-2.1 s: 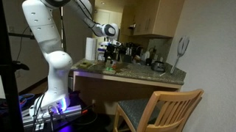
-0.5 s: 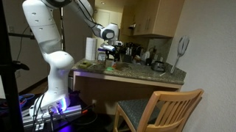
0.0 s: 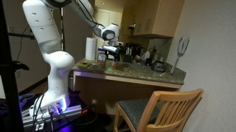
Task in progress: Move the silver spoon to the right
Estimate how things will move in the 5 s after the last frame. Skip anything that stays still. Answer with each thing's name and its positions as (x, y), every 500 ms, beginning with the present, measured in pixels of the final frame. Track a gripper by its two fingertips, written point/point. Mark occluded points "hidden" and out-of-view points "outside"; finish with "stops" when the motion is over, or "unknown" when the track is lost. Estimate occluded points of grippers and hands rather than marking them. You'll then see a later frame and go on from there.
gripper: (115, 62)/(108, 59) (119, 39)/(111, 38) (108, 22)/(99, 21) (106, 24)/(98, 22) (105, 40)/(97, 38) (104, 54)/(97, 53) (104, 55)/(97, 53) (104, 55)/(97, 54) (103, 55)/(97, 54) (102, 55)/(98, 54) (100, 55)/(97, 53)

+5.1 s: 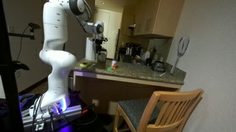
silver spoon: (104, 68) (104, 68) (104, 68) (104, 68) (104, 68) (104, 68) (104, 68) (104, 68) (105, 65) (105, 63) (106, 60)
gripper: (100, 55)/(97, 53) (99, 55)/(98, 53) (108, 52)/(109, 51) (105, 53)/(107, 53) (100, 61)/(105, 61) (100, 63)/(105, 63) (101, 66)/(106, 66) (103, 66)/(106, 66) (105, 66)/(105, 66) (105, 67)/(105, 67) (105, 59)/(106, 59)

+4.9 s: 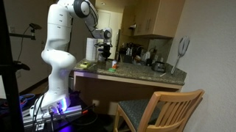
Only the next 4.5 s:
silver spoon: (105, 60) (111, 56) (117, 52) (123, 51) (125, 61) (124, 64) (121, 69) stops
gripper: (105, 61)/(106, 61) (110, 48)/(110, 48) (112, 46)/(113, 46) (125, 53)/(126, 53) (125, 60)/(126, 60) (122, 64)/(123, 64) (120, 69)/(120, 69) (119, 70)/(119, 70) (120, 68)/(123, 69) (121, 55)/(129, 55)

